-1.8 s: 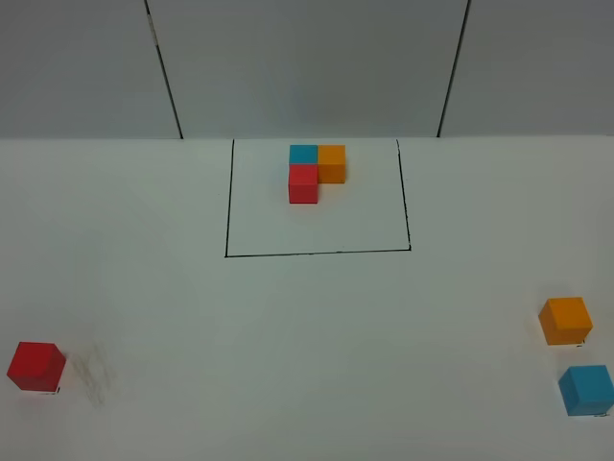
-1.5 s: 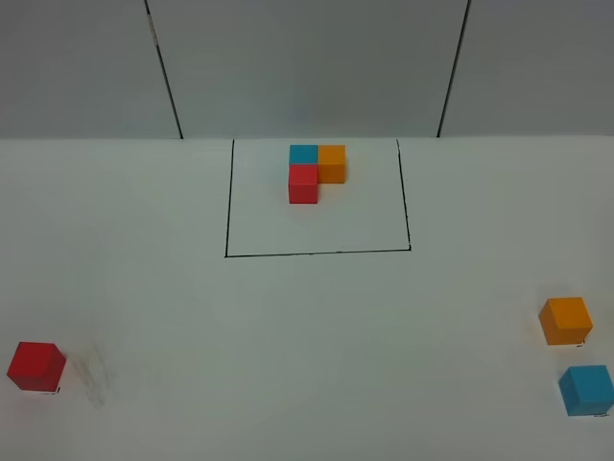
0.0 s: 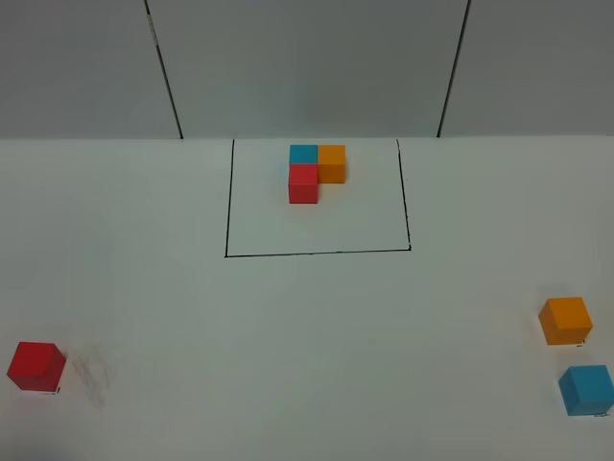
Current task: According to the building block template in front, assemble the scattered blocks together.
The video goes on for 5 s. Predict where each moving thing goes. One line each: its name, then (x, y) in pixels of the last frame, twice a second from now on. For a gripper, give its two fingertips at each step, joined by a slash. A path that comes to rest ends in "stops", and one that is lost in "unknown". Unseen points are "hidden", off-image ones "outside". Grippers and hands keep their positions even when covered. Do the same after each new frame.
left gripper: outside outside outside outside outside (3, 350)/(0, 352) (8, 343)/(0, 346) (21, 354)/(10, 356) (28, 357)/(16, 359) (36, 364)/(24, 365) (45, 370)/(32, 371)

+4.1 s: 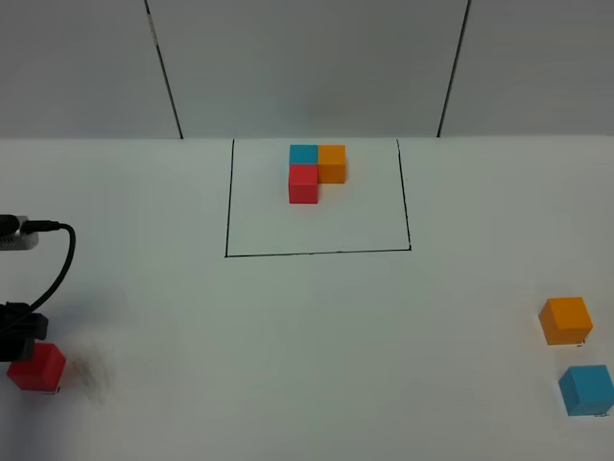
left gripper: (29, 356)/(17, 358) (38, 366)/(27, 368) (46, 369)/(33, 370) (54, 363)/(28, 363) (61, 361)/(14, 363) (67, 365)/(5, 368) (71, 372)/(4, 375) (68, 377)/(6, 379) (60, 373)/(6, 373) (59, 370)/(5, 369) (53, 379)/(0, 377)

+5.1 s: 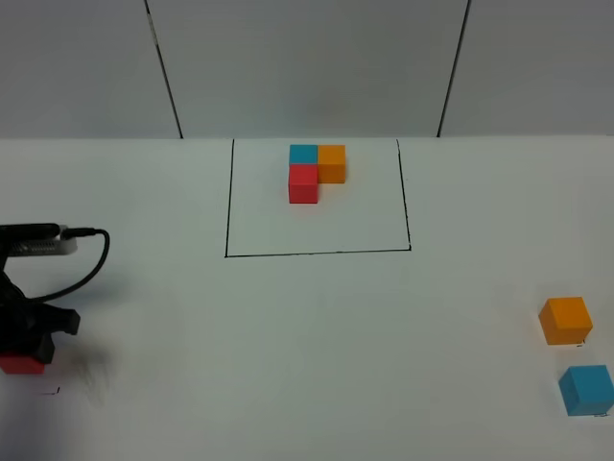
red cube: (21, 350) (9, 306) (77, 297) (146, 292) (204, 304) (263, 306) (270, 318) (269, 324) (271, 333) (282, 344) (292, 355)
left gripper: (46, 359)/(0, 357) (39, 317)/(0, 313) (95, 314)/(58, 285) (142, 330)/(138, 281) (191, 350)/(201, 292) (251, 350)/(260, 292) (260, 361)/(268, 303) (261, 366)/(267, 309) (266, 373)/(270, 317) (279, 383)/(281, 329) (293, 394)/(290, 340)

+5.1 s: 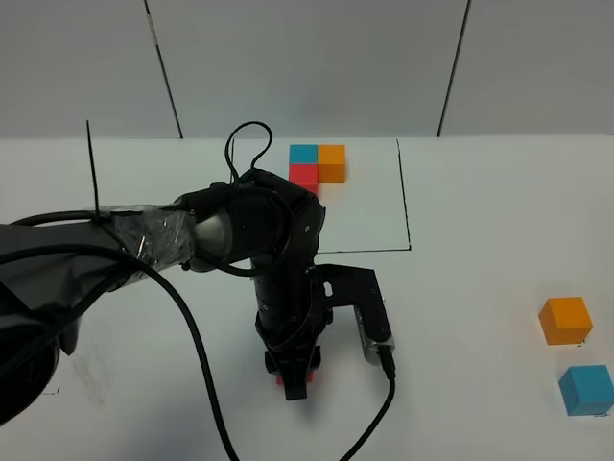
left gripper: (296, 397)/(293, 343) (299, 398)/(294, 344) (302, 400)/(295, 345) (306, 401)/(297, 346) (310, 401)/(298, 346) (311, 398)/(298, 348) (304, 383)/(297, 352) (295, 331)/(291, 317) (248, 263)/(240, 253) (190, 203)/(179, 195) outside

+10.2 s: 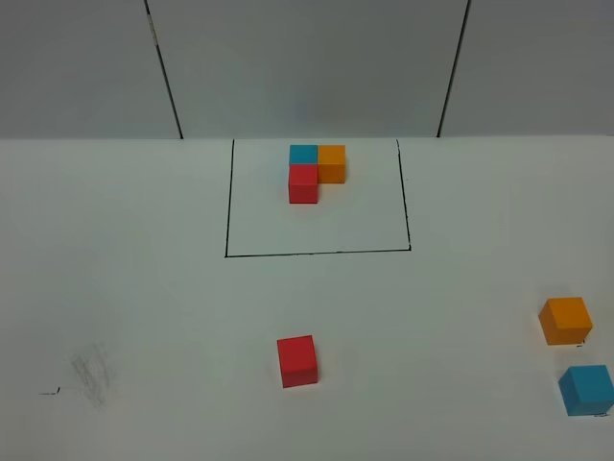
right gripper: outside outside outside outside outside outside outside outside (582, 356)/(603, 358) (566, 370)/(586, 365) (557, 376)/(576, 371)

